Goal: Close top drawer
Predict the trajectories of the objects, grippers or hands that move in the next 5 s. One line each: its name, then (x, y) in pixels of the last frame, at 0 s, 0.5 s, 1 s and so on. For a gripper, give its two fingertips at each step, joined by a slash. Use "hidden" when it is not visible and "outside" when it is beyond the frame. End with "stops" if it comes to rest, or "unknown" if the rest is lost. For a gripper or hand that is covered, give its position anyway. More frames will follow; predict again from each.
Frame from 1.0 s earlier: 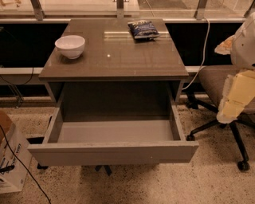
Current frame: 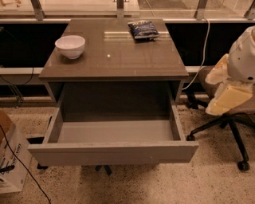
grey top drawer: (114, 124) (114, 124) (114, 124) (114, 124) (114, 124) (114, 124) (114, 124) (114, 124) (114, 124) (114, 122) (114, 117)
robot gripper with yellow fingers: (206, 81)/(208, 112) (201, 108)/(202, 116) (197, 121)/(198, 125) (200, 131)/(201, 136) (203, 142)/(205, 146) (202, 148)/(203, 153) (192, 148)/(193, 152) (180, 148)/(181, 152) (164, 147)/(165, 151) (158, 145)/(159, 149) (157, 141)/(157, 145)

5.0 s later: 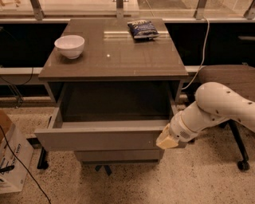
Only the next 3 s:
grey top drawer: (114, 117) (114, 114) (114, 110) (114, 104) (114, 102) stops
robot gripper with yellow fingers: (157, 141)/(157, 145) (156, 138)/(157, 141) (154, 134)/(155, 137) (154, 125)/(155, 128) (153, 117)/(154, 120) (152, 110)/(152, 113) (151, 110)/(152, 114)

